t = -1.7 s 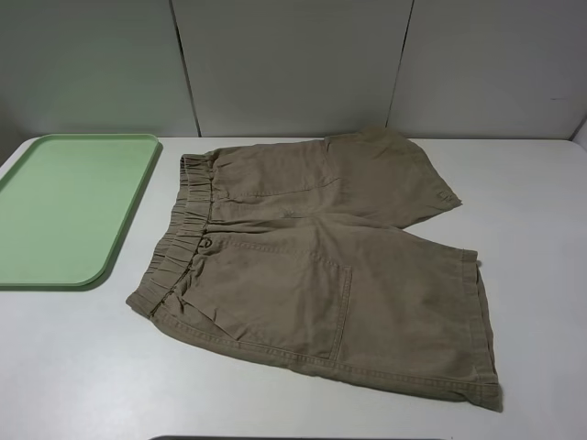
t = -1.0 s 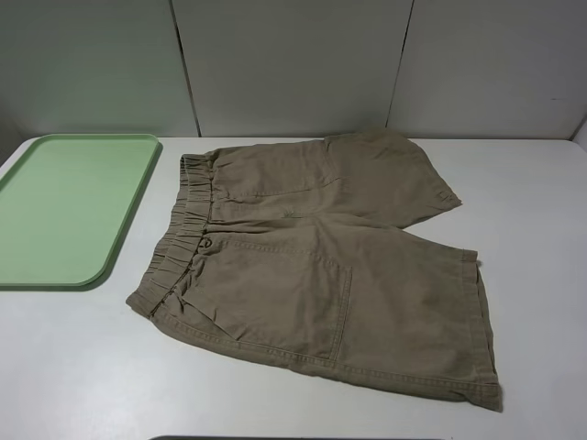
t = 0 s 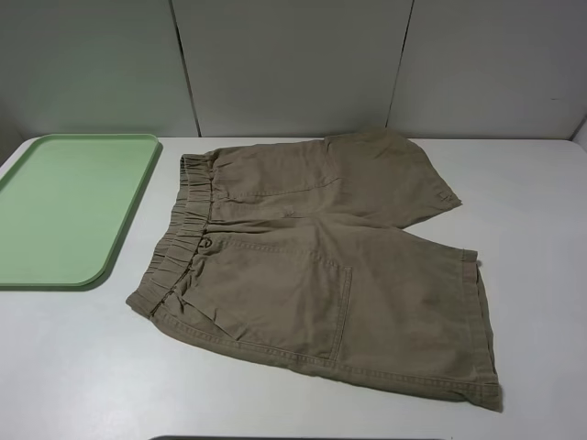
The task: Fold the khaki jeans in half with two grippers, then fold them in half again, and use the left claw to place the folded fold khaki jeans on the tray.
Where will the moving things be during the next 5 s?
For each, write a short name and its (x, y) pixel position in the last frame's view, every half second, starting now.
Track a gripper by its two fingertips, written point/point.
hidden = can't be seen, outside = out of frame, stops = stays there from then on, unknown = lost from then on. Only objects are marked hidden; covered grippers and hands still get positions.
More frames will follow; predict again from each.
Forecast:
left gripper: outside outside outside outside outside outside (92, 196)/(75, 285) (146, 217)/(129, 297) (172, 225)/(156, 300) (171, 231)/(156, 306) (166, 247)/(147, 325)
right gripper: outside outside outside outside (545, 365)/(564, 247) (515, 358)/(511, 249) (489, 341)/(485, 244) (470, 340)/(467, 250) (465, 360)/(462, 268) (460, 376)/(458, 283) (460, 399)/(458, 303)

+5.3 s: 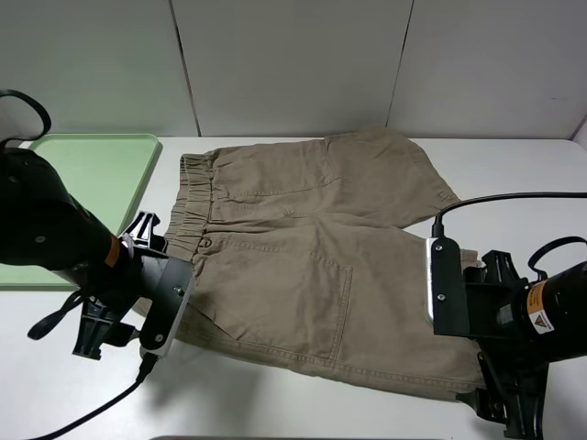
khaki shorts: (326, 264) (326, 264) (326, 264) (325, 264) (325, 263) (325, 262) (323, 261) (319, 256) (309, 259) (301, 255) (296, 241)
left gripper: (160, 255)/(139, 334) (171, 270)/(152, 342) (168, 262)/(152, 332) (167, 267)/(154, 323) (166, 279)/(157, 316) (165, 291)/(160, 309) (163, 294)/(160, 304) (161, 288)/(158, 298) (161, 300)/(158, 309) (151, 289)/(149, 298) (133, 254)/(130, 263)
right gripper: (456, 397)/(455, 302) (456, 401)/(454, 308) (444, 399)/(443, 314) (440, 393)/(438, 327) (439, 385)/(437, 343) (438, 378)/(437, 358) (436, 373)/(436, 363) (436, 352)/(436, 344) (447, 330)/(447, 322) (444, 287)/(444, 279) (426, 226)/(427, 218)

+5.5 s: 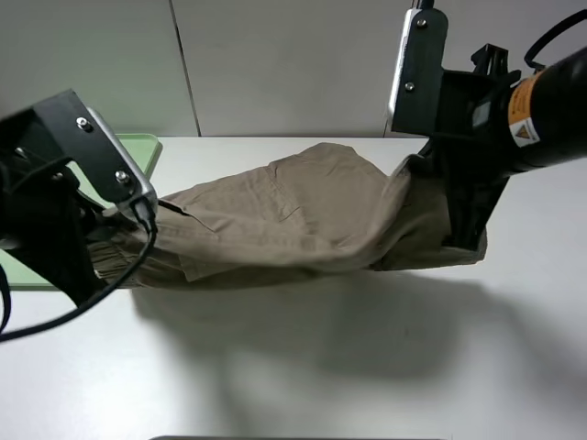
khaki shorts: (292, 227) (254, 205) (241, 208) (259, 238) stops
left gripper: (116, 221)/(113, 229) (70, 174)/(70, 183) (49, 167)/(55, 185) (55, 195)/(68, 231) (58, 193)/(72, 230) outside outside outside outside outside outside
right gripper: (409, 167)/(410, 159) (381, 138)/(384, 132) (366, 139)/(370, 134) (374, 176)/(382, 179) (376, 169)/(396, 188) (393, 114)/(418, 141) (412, 64)/(442, 99) (420, 60)/(450, 96) (421, 63)/(450, 98) (422, 61)/(452, 96) (424, 57)/(454, 93)

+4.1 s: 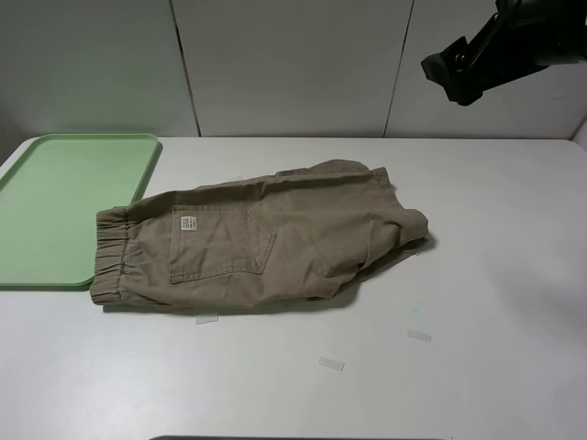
right gripper: (421, 63)/(450, 98) (423, 60)/(452, 95) (425, 56)/(454, 93) (427, 53)/(456, 90) (427, 52)/(456, 89) (428, 64)/(459, 99) (431, 97)/(464, 126) (417, 122)/(454, 137) (407, 136)/(461, 122) (424, 167)/(470, 159) (405, 182)/(444, 179)

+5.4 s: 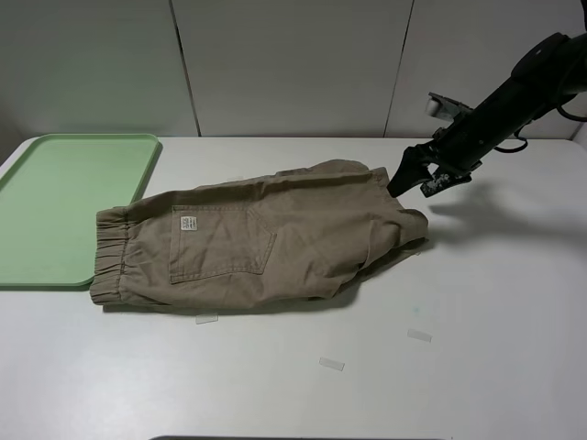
khaki shorts: (259, 239) (259, 239) (259, 239) (258, 239) (257, 240) (260, 241) (274, 242) (337, 237) (411, 226) (411, 223) (390, 228)
right gripper: (392, 196)/(426, 196) (375, 201)/(406, 201) (376, 197)/(409, 195) (370, 205)/(406, 202) (352, 210)/(394, 201) (347, 218)/(379, 206) (373, 221)/(381, 217) (429, 217)/(437, 214) (499, 201)/(507, 200) (477, 180)/(484, 178) (423, 194)/(430, 192)

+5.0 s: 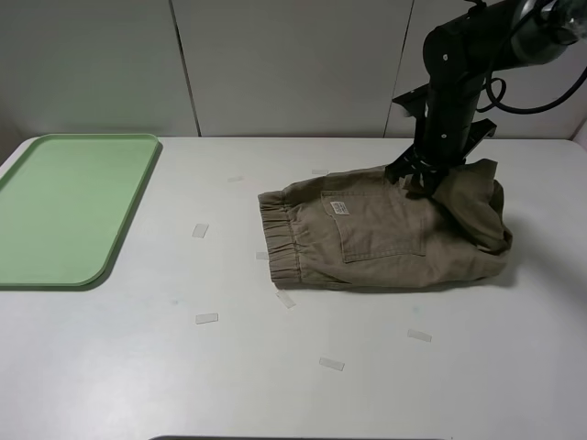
khaki shorts: (391, 228) (377, 229) (360, 230) (345, 231) (337, 229) (333, 227) (327, 220) stops
right gripper: (426, 193)/(433, 192) (393, 198)/(400, 195) (355, 193)/(362, 190) (322, 187)/(329, 183) (307, 192)/(315, 189) (287, 197)/(312, 190) (271, 202)/(322, 195) (354, 185)/(401, 165) (428, 178)/(479, 161) (516, 195)/(559, 193) outside

